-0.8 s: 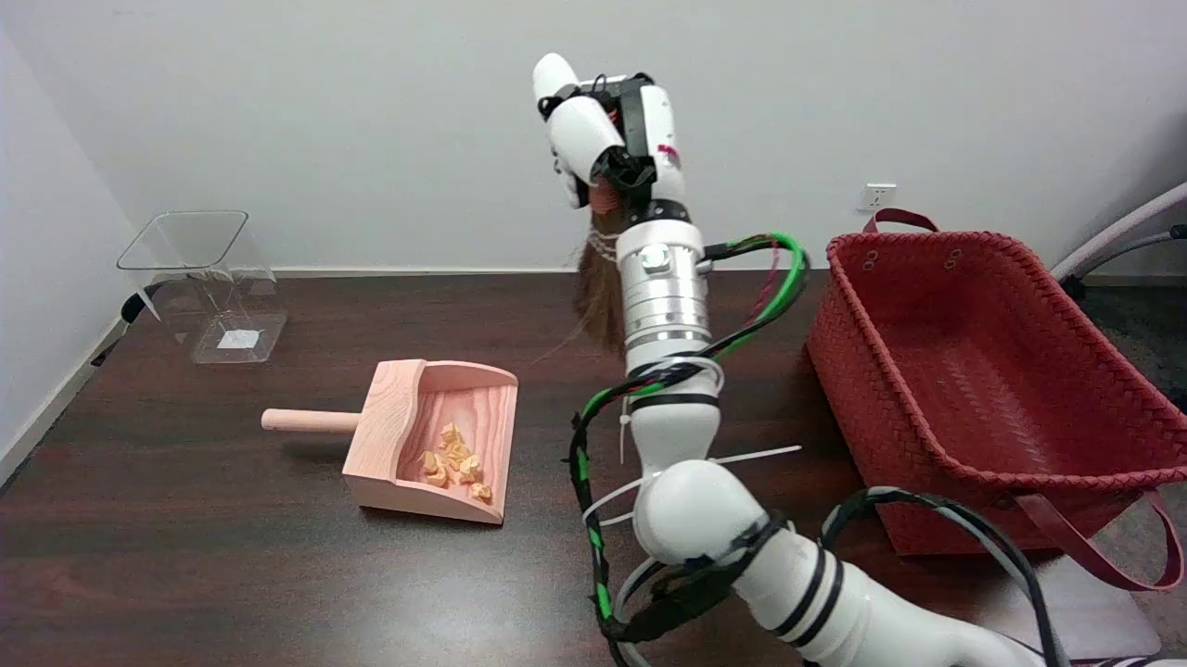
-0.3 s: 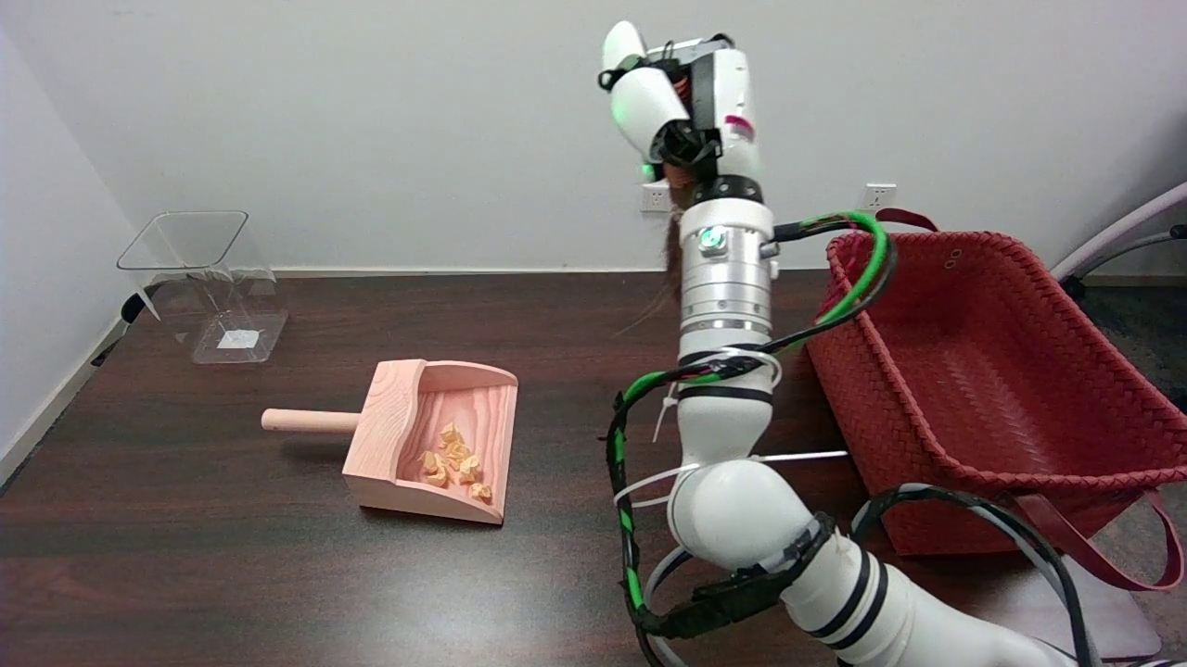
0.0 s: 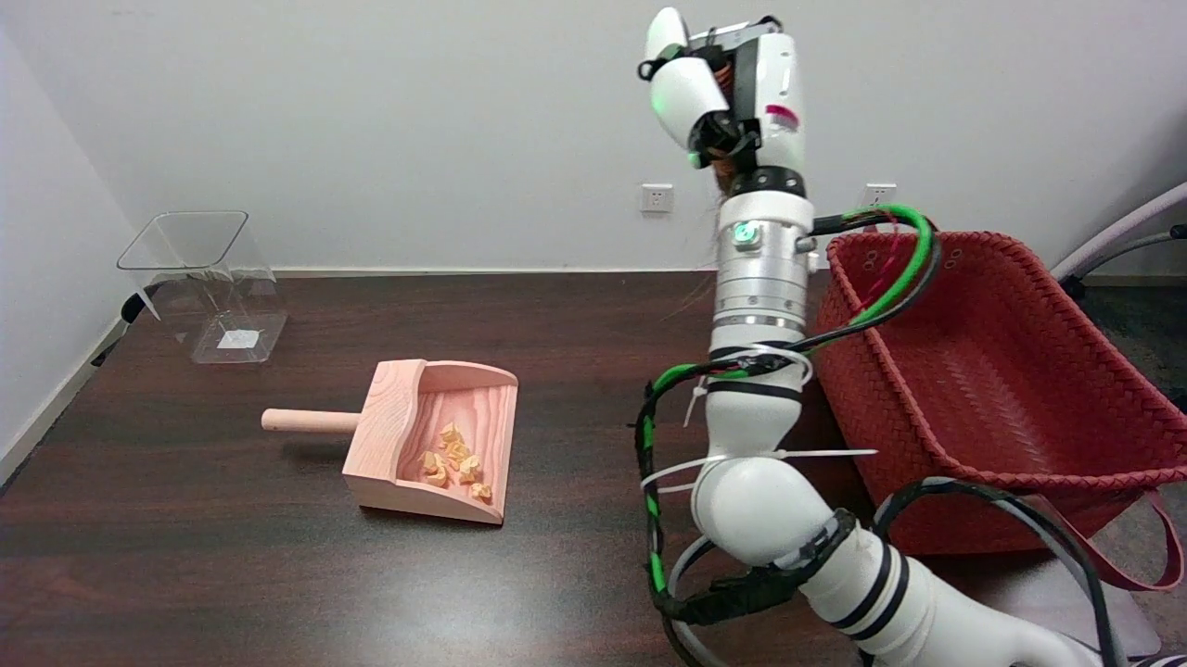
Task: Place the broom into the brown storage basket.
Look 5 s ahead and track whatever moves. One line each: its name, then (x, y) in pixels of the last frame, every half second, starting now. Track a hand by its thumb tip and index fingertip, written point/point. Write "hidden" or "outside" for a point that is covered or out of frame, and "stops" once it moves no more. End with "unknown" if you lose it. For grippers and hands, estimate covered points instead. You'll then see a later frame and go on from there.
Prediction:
small brown broom: (740, 193) (814, 186) (889, 195) (942, 230) (947, 268) (931, 302) (917, 331) (910, 337) (903, 343) stops
white five-fingered robot hand: (705, 63)/(697, 87) (784, 41)/(775, 60) (862, 40)/(853, 56) (915, 76)/(905, 90) (914, 120)/(906, 132) (889, 164)/(886, 176) (867, 200)/(869, 208) (855, 200)/(863, 192) (842, 200)/(857, 176) (839, 199)/(856, 160) (849, 195)/(865, 142)

